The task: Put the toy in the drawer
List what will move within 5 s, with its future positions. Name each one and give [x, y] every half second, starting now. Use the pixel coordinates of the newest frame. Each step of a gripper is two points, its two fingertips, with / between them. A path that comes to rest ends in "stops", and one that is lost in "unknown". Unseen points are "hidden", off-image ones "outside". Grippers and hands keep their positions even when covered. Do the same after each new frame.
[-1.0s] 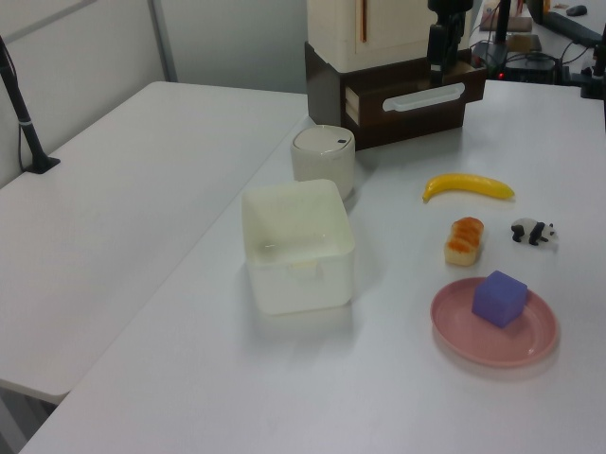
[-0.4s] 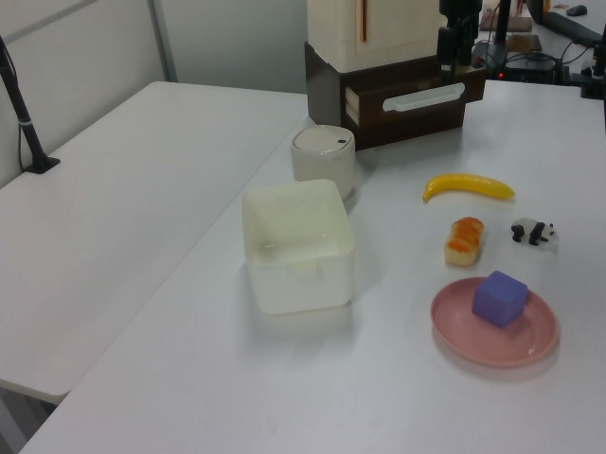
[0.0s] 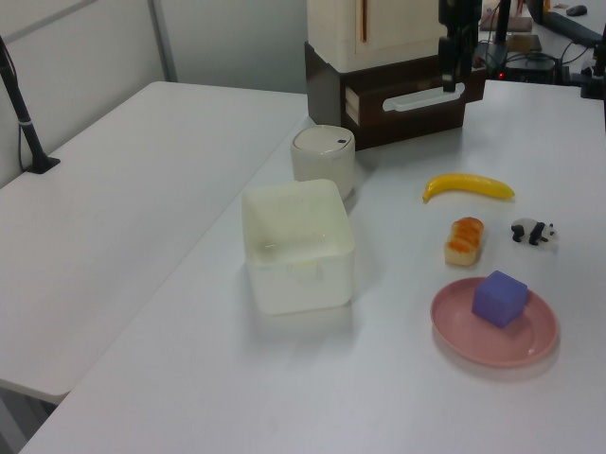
gripper: [466, 76]/[451, 93] [487, 130]/[477, 149] [506, 178]/[500, 200] [525, 207]/[521, 227] [531, 219]/[529, 233] [531, 222]/[530, 232] [510, 184]/[508, 193] [461, 111]/[457, 118] [436, 74]/[428, 83] [442, 94]/[430, 113] [485, 160]/[480, 183]

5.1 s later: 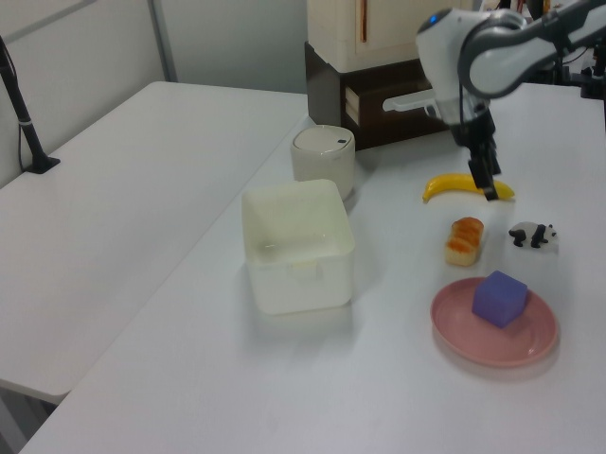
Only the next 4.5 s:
black and white panda toy: [533, 235] [533, 235] [533, 236] [516, 218] [458, 123] [434, 70] hidden hidden hidden hidden
gripper: [496, 175]/[493, 198] [532, 212]/[534, 237] [538, 225]/[540, 238] [521, 209]/[521, 218] [466, 121]/[462, 128] [442, 66]/[439, 73] [424, 55]/[423, 64] [414, 55]/[408, 74] [404, 80]/[391, 98] [432, 68]/[416, 87]

